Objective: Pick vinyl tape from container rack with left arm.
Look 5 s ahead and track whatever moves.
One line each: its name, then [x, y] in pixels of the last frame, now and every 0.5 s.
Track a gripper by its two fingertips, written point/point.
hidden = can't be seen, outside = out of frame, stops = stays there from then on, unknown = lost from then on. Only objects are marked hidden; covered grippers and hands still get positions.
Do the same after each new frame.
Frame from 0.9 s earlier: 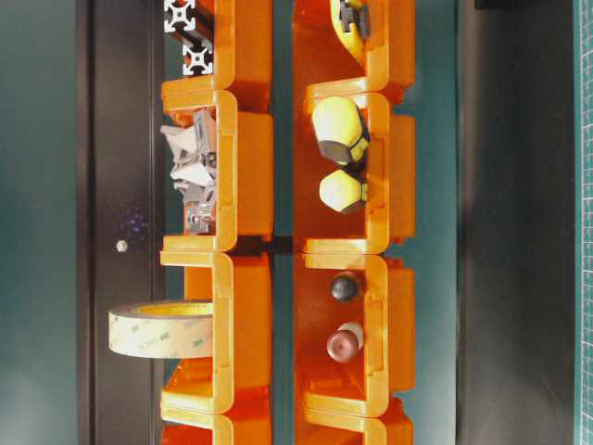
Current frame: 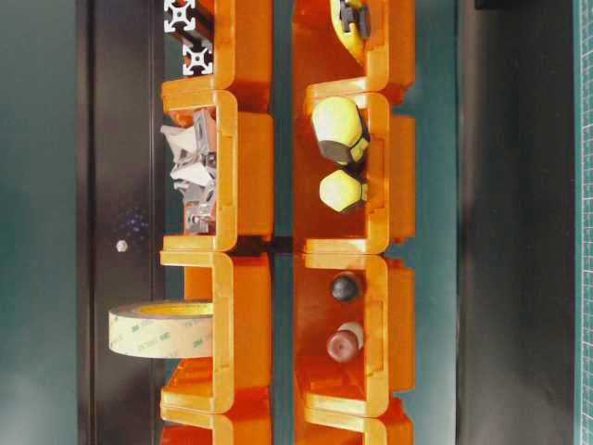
red vinyl tape roll: [188, 439] [188, 439] [188, 439] [188, 439] [177, 437] [129, 431] [88, 422] [257, 362] [510, 312] [549, 294] hidden
black robot gripper: outside outside outside outside outside outside outside [347, 375]/[410, 422] [524, 334]/[559, 371] [560, 305]/[591, 337] [548, 289]/[591, 343]

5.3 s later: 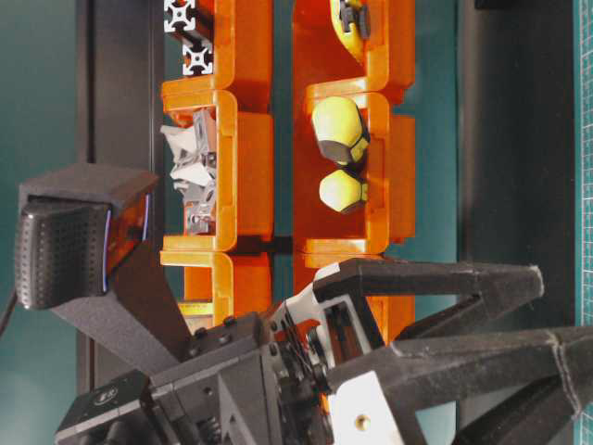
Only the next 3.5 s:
black robot gripper: [540, 281]/[591, 350] [460, 321]/[509, 379] [308, 394]/[349, 443] outside outside outside outside outside

